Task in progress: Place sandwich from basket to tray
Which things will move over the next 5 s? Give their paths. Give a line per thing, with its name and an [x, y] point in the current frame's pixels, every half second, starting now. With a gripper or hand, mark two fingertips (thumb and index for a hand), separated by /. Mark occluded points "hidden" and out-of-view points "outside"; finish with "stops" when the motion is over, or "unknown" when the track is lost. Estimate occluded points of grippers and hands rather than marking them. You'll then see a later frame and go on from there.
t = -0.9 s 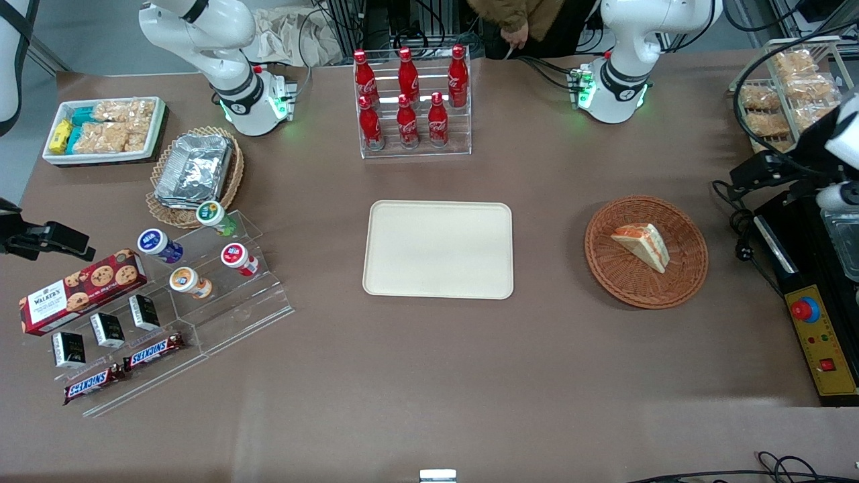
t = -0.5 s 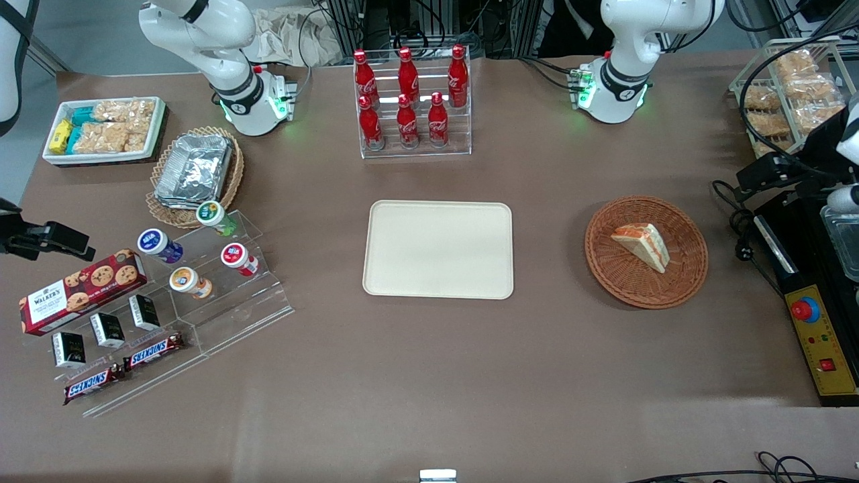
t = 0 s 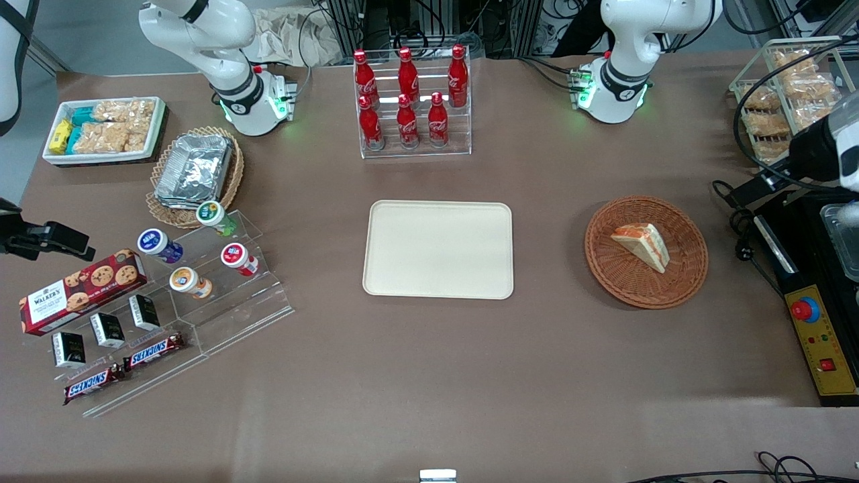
wrapped triangular sandwich: [643, 246] [643, 246] [643, 246] [643, 246] [643, 246] [643, 246] [643, 246] [643, 247] [658, 242] [691, 223] [674, 211]
gripper: [730, 203]/[773, 179] [714, 209]/[747, 177] [684, 222]/[706, 190] [674, 236]/[692, 205] [656, 250]/[670, 220] [643, 249]/[656, 221] [638, 247]/[648, 226] [641, 245]/[644, 235] [651, 240]/[655, 234] [695, 211]/[701, 204] [668, 195]/[678, 191]

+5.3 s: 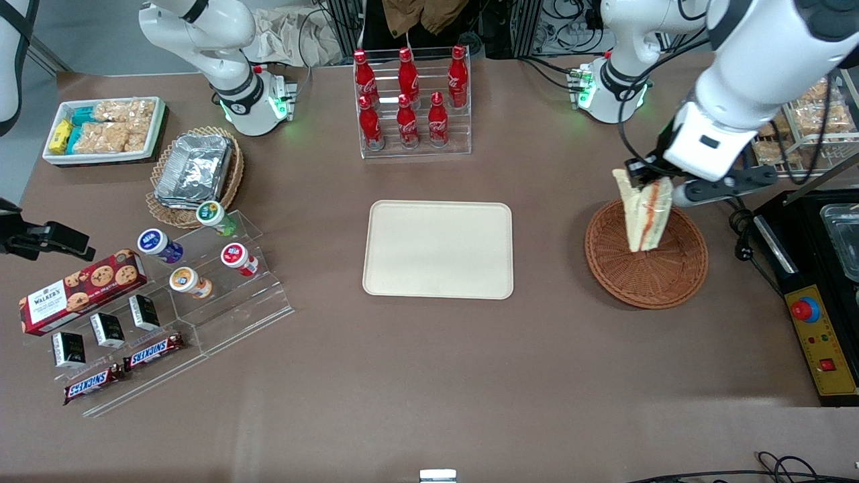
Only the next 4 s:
wrapped triangular sandwich: [644, 209] [579, 213] [535, 243] [500, 261] [485, 266] stops
bystander's hand: outside [303, 7]/[296, 14] [310, 25]/[302, 35] outside [401, 5]/[396, 11] [465, 31]/[458, 38] outside [501, 34]/[493, 42] outside
gripper: [636, 189]/[647, 187] [577, 191]/[588, 191] [525, 219]/[535, 219] [493, 241]/[502, 240] [480, 248]/[488, 248] [476, 251]/[489, 250] [472, 251]/[509, 247] [534, 234]/[579, 219] [680, 180]/[736, 176]

